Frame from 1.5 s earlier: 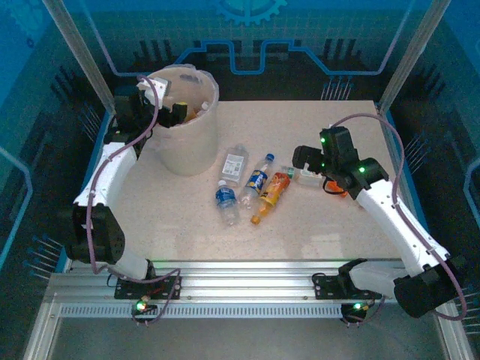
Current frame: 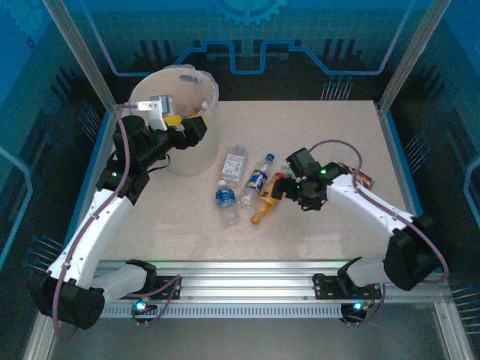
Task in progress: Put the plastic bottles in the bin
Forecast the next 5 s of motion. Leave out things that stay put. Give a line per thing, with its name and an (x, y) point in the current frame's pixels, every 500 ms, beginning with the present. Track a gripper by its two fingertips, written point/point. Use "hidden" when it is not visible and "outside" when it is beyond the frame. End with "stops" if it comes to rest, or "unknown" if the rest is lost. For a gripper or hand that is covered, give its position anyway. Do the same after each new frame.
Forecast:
orange juice bottle with yellow label: (271, 196) (272, 197) (273, 198) (274, 199) (277, 199) (278, 186) (286, 155) (277, 150) (269, 147) (262, 141) (228, 112)
robot's left gripper: (181, 117)/(203, 117) (178, 120)/(201, 117) (178, 120)/(201, 117) (178, 119)/(200, 117) (178, 120)/(200, 117) (183, 122)/(205, 120) (222, 126)/(239, 131) (266, 127)/(274, 141) (271, 130)/(277, 141) (271, 130)/(275, 137) (225, 98)/(233, 104)
robot's right gripper: (279, 195)/(305, 203) (261, 197)/(286, 204) (261, 199)/(285, 206) (265, 208)/(286, 212) (270, 212)/(286, 213) (271, 198)/(286, 197) (273, 169)/(287, 165) (264, 164)/(276, 158) (257, 165)/(268, 158) (253, 167)/(271, 155) (262, 165)/(287, 153)

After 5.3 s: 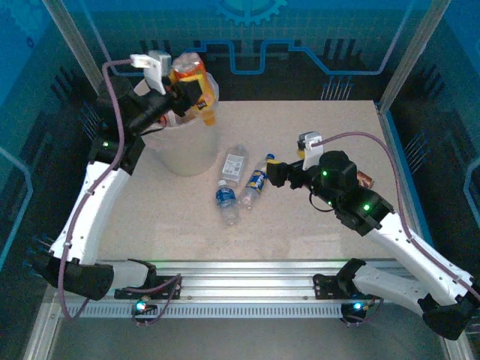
orange juice bottle with yellow label: (195, 85) (153, 65) (157, 84) (160, 96) (166, 118) stops
robot's left gripper: (190, 71)/(201, 76) (143, 51)/(159, 56) (149, 69)/(163, 72) (154, 84)/(169, 88) (147, 87)/(176, 93) (136, 78)/(167, 80) (148, 117)/(172, 111) (151, 123)/(172, 115) stops
robot's right gripper: (270, 161)/(297, 152) (278, 161)/(306, 157) (281, 160)/(310, 158) (287, 159)/(315, 161) (292, 162)/(320, 167) (290, 171)/(316, 179) (261, 181)/(287, 187) (244, 180)/(268, 185) (244, 186)/(265, 190) (250, 195)/(270, 198) (255, 200)/(270, 201)

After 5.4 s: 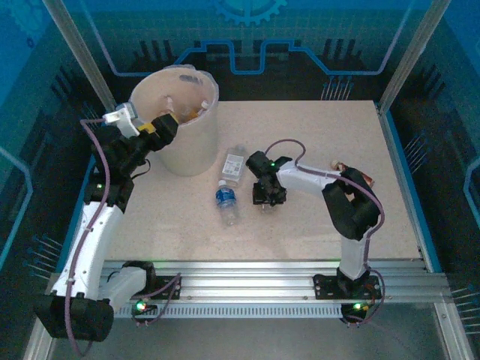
blue-capped bottle with blue and yellow label: (265, 182) (256, 155) (263, 146) (262, 146) (261, 145) (247, 133) (210, 102) (171, 69) (158, 68) (159, 86) (163, 94)
robot's left gripper: (152, 124)/(173, 116) (184, 117)/(207, 116) (238, 122)/(256, 126) (259, 113)/(269, 115) (263, 112)/(268, 113) (251, 102)/(257, 105) (200, 64)/(209, 67) (148, 22)/(160, 26) (151, 32)/(162, 36) (160, 51)/(170, 55) (169, 67)/(177, 72)
robot's right gripper: (260, 202)/(272, 201) (255, 183)/(268, 180) (257, 173)/(270, 169) (256, 173)/(269, 169) (254, 174)/(269, 169) (254, 175)/(281, 164) (265, 171)/(294, 163) stops

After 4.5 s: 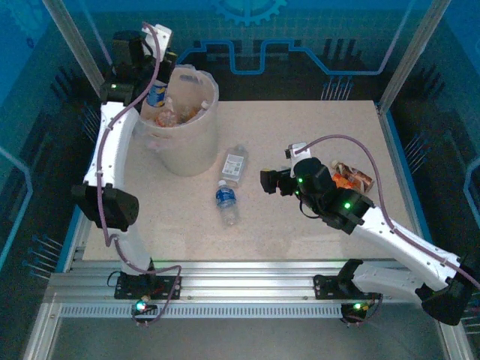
blue-capped bottle with blue and yellow label: (159, 86) (163, 94) (165, 98) stops
robot's left gripper: (160, 51)/(170, 55) (169, 67)/(177, 72) (167, 70)/(189, 82) (157, 54)/(186, 63) (153, 58)/(181, 59) (192, 121)/(217, 124) (208, 172)/(234, 172) (212, 197)/(237, 193) (211, 206)/(235, 201) (214, 208)/(231, 204) (210, 203)/(225, 200)
robot's right gripper: (267, 170)/(295, 164) (268, 170)/(297, 164) (269, 169)/(298, 163) (275, 168)/(305, 165) (311, 161)/(340, 169) (333, 167)/(360, 180) (330, 168)/(356, 182) (328, 172)/(353, 185) (326, 172)/(351, 185) (323, 172)/(348, 185) (321, 172)/(345, 184)

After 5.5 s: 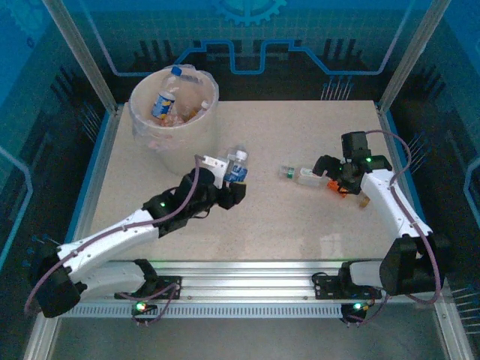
white-capped water bottle with blue label: (235, 175) (204, 94) (186, 72) (183, 80) (184, 96) (183, 107) stops
robot's left gripper: (229, 179)/(243, 185) (199, 94)/(217, 102) (177, 68)/(194, 71) (179, 89)/(196, 91) (170, 93)/(195, 96) (161, 94)/(190, 96) (179, 96)/(211, 102) (235, 133)/(262, 144) (232, 158)/(257, 166) (220, 164)/(245, 169) (219, 170)/(243, 174)

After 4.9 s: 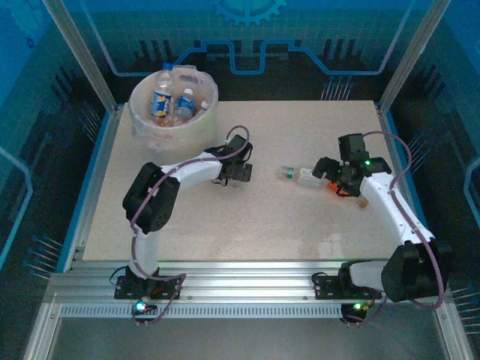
clear square bottle with white label: (234, 166) (238, 166) (241, 166) (252, 135) (227, 89) (183, 69) (185, 81) (190, 88) (197, 102) (202, 105) (203, 106)
robot's left gripper: (218, 168)/(243, 173) (220, 172)/(243, 177) (226, 173)/(246, 178) (248, 144)/(270, 152) (208, 98)/(233, 104) (168, 85)/(193, 85) (169, 98)/(193, 97) (172, 102)/(199, 100) (167, 92)/(193, 90) (171, 99)/(199, 97) (212, 118)/(240, 126)
robot's right gripper: (320, 173)/(345, 185) (320, 174)/(345, 186) (320, 174)/(345, 186) (321, 174)/(346, 186) (321, 173)/(346, 186) (321, 173)/(346, 186) (321, 173)/(346, 186) (320, 174)/(345, 187) (319, 174)/(344, 187) (320, 174)/(345, 187) (334, 169)/(359, 183)

